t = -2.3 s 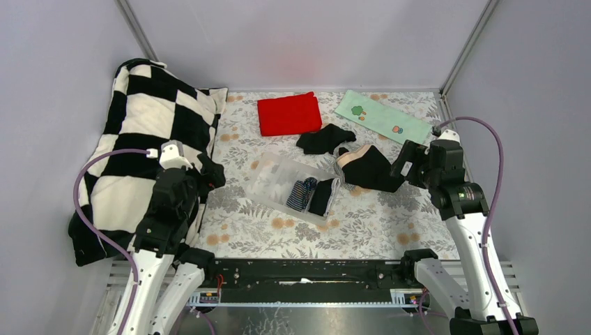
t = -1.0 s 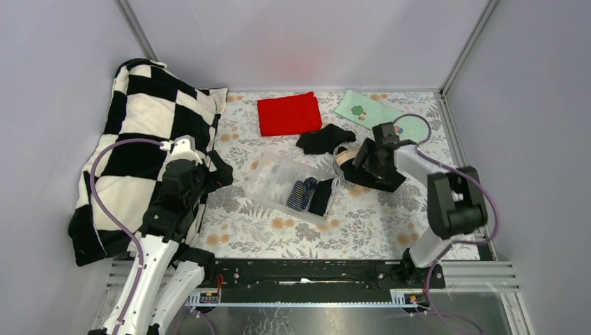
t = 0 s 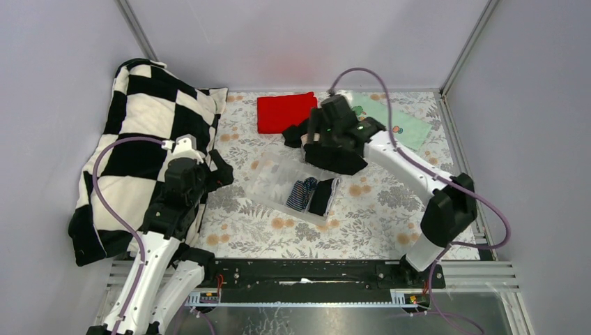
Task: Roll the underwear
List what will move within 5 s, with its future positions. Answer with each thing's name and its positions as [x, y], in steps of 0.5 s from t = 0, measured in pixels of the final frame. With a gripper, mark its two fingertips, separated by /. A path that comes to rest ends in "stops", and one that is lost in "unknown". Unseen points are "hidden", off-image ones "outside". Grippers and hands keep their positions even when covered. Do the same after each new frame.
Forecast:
black underwear with beige waistband: [332, 154] [332, 152] [332, 152] [332, 152] [332, 152] [332, 152] [332, 152] [332, 152] [333, 152] [336, 153] [347, 155]
clear plastic organizer box with rolled garments: [294, 189] [295, 190] [314, 195] [359, 200] [394, 196] [415, 192] [424, 192] stops
robot's right gripper: [309, 138]/[333, 140] [265, 185]/[285, 184] [289, 191]/[298, 190] [341, 194]/[347, 195] [371, 188]/[376, 190] [398, 182]/[405, 186] [381, 144]/[400, 155] [340, 139]/[358, 141] [336, 135]/[351, 135] [343, 137]/[343, 137] [357, 114]/[357, 114]

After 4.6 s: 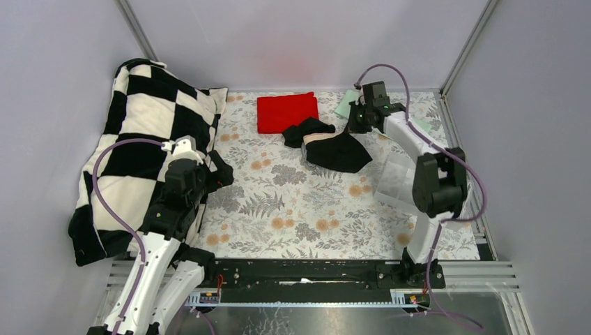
black underwear with beige waistband: [337, 153] [351, 156] [369, 158] [368, 167] [333, 187] [311, 199] [311, 199] [311, 199] [312, 198] [313, 194] [315, 203]
robot's left gripper: [206, 175]/[230, 167] [201, 176]/[226, 167] [198, 177]/[223, 166] [197, 177]/[221, 166] [198, 177]/[222, 165] [250, 189]/[271, 182] [263, 186]/[283, 181] [277, 175]/[291, 173] [283, 181]/[290, 181] [286, 176]/[286, 176] [290, 219]/[290, 219]
robot's right gripper: [345, 131]/[345, 131] [360, 113]/[360, 113] [381, 117]/[381, 117] [321, 151]/[323, 151] [285, 182]/[305, 179] [341, 188]/[364, 192] [334, 188]/[354, 192] [338, 190]/[347, 192] [339, 192]/[344, 193] [342, 186]/[342, 186] [349, 213]/[360, 215]

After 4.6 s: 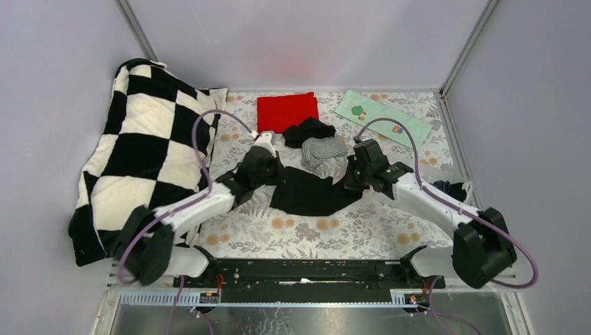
black underwear with beige waistband: [313, 193] [316, 206] [319, 219] [320, 227] [320, 227] [320, 227] [320, 227] [317, 225] [314, 223] [314, 223] [312, 212]
robot's left gripper: [287, 172]/[287, 172] [290, 233]/[290, 233] [274, 241]/[274, 241] [253, 229]/[274, 223] [251, 214]/[270, 207] [262, 214]/[275, 210] [273, 208]/[278, 206] [267, 204]/[267, 204] [262, 204]/[262, 204] stops
robot's right gripper: [342, 184]/[342, 184] [351, 218]/[365, 221] [354, 215]/[370, 220] [353, 206]/[375, 211] [351, 196]/[372, 200] [354, 191]/[370, 195] [351, 192]/[366, 196] [347, 193]/[365, 197] [339, 189]/[354, 191] [338, 186]/[348, 187] [340, 190]/[340, 190]

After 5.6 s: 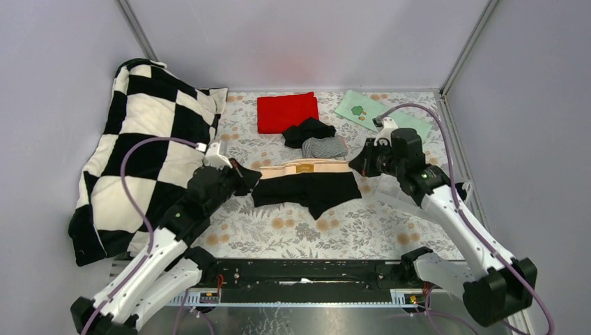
black underwear with beige waistband: [307, 185] [301, 199] [307, 208] [304, 190] [300, 185] [301, 218] [307, 227] [308, 213] stops
robot's left gripper: [260, 172]/[260, 172] [242, 184]/[242, 184] [258, 182]/[258, 182] [263, 166]/[263, 166] [242, 158]/[242, 158] [245, 189]/[245, 189] [267, 185]/[267, 185] [253, 173]/[267, 168] [233, 205]/[247, 195] [232, 216]/[246, 206] [237, 219]/[251, 210]
robot's right gripper: [350, 164]/[350, 164] [359, 178]/[359, 178] [352, 183]/[352, 183] [347, 171]/[347, 171] [356, 158]/[356, 158] [361, 194]/[361, 194] [349, 192]/[349, 192] [348, 172]/[362, 174] [299, 160]/[312, 159] [260, 186]/[270, 183] [263, 184]/[272, 182]

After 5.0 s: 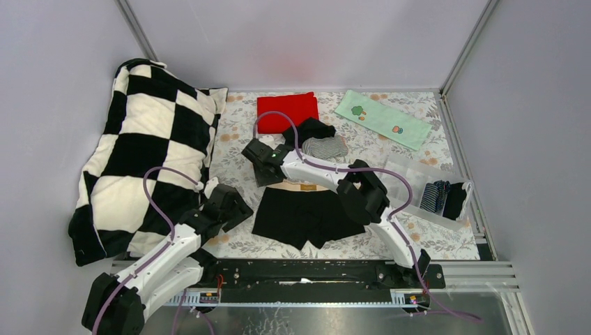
black underwear with beige waistband: [308, 213] [308, 213] [308, 213] [308, 213] [308, 213] [308, 212] [312, 212] [319, 211] [327, 211] [331, 211] [332, 211]
robot's left gripper: [238, 219]/[251, 210] [241, 220]/[254, 212] [247, 222]/[258, 217] [256, 226]/[263, 223] [255, 225]/[257, 225] [255, 221]/[255, 221] [269, 220]/[269, 220] [295, 226]/[295, 226] [320, 226]/[320, 226] [335, 226]/[335, 226] [343, 230]/[343, 230]
robot's right gripper: [263, 184]/[272, 182] [266, 184]/[273, 182] [270, 182]/[271, 182] [270, 181]/[271, 181] [270, 180]/[270, 180] [270, 181]/[270, 181] [276, 169]/[276, 169] [296, 170]/[296, 170] [314, 170]/[315, 170] [329, 170]/[329, 170] [334, 175]/[334, 175]

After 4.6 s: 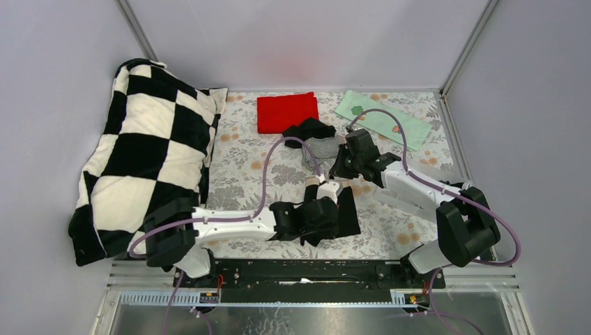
robot's left gripper: [337, 228]/[337, 228] [344, 230]/[344, 230] [346, 231]/[346, 231] [347, 231]/[347, 231] [348, 227]/[354, 229] [328, 206]/[342, 208] [302, 200]/[316, 200] [296, 201]/[311, 201] [295, 202]/[309, 202] [292, 203]/[307, 203] [295, 219]/[310, 219]
robot's right gripper: [331, 172]/[331, 172] [335, 177]/[335, 177] [337, 179]/[337, 179] [338, 179]/[339, 179] [341, 181]/[341, 181] [342, 180]/[342, 180] [344, 179]/[350, 179] [339, 179]/[341, 179] [345, 191]/[346, 191] [357, 187]/[362, 187] [343, 191]/[353, 193]

